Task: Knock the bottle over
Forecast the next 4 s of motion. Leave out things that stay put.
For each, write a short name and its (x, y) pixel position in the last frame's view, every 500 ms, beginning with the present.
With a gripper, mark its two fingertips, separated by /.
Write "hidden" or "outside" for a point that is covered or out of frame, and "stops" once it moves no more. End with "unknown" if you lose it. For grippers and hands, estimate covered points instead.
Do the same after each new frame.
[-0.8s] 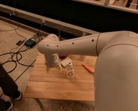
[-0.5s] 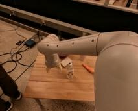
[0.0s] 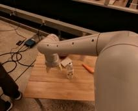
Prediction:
clear plastic bottle: (70, 71) (70, 71) (70, 71) (70, 71) (70, 71) (70, 71) (70, 71) (70, 69) (70, 67)
robot's right gripper: (48, 73)/(62, 72) (48, 73)/(62, 72) (48, 73)/(62, 72) (48, 73)/(62, 72) (49, 74)/(62, 72) (54, 75)/(67, 74) (58, 74)/(71, 74) (62, 71)/(74, 70) (61, 65)/(73, 65)

